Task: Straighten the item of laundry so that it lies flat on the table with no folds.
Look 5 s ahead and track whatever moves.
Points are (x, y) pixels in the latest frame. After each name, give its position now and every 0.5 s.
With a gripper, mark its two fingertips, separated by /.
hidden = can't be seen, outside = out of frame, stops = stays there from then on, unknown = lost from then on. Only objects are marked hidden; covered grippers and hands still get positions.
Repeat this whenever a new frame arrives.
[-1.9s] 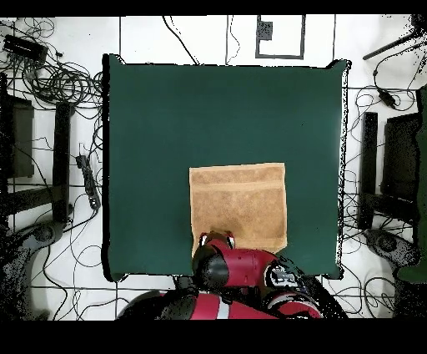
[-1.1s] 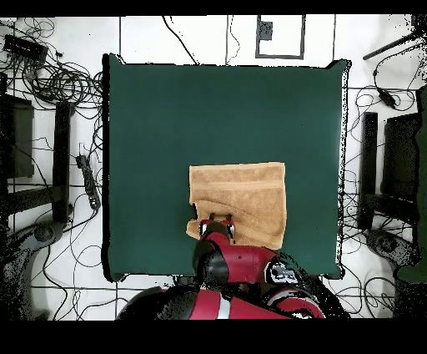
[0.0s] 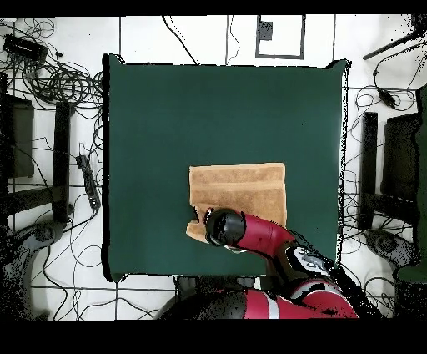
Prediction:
tan towel: (238, 206) (237, 211) (236, 216) stops
gripper: (213, 216)/(225, 220) (210, 228)/(221, 233) (208, 236)/(219, 242) (208, 236)/(220, 240) (207, 236)/(219, 238) (210, 238)/(222, 241) (221, 233)/(233, 237) (216, 242)/(228, 246) (215, 246)/(227, 249) stops

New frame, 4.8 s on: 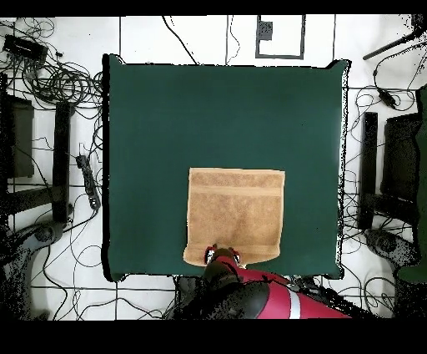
gripper: (215, 247)/(226, 249) (219, 244)/(231, 247) (228, 240)/(240, 243) (232, 243)/(244, 245) (235, 254)/(247, 256) (237, 261)/(248, 262) (236, 262)/(248, 262) (237, 262)/(248, 262) (237, 262)/(249, 263) (240, 263)/(252, 263) (247, 260)/(259, 261)

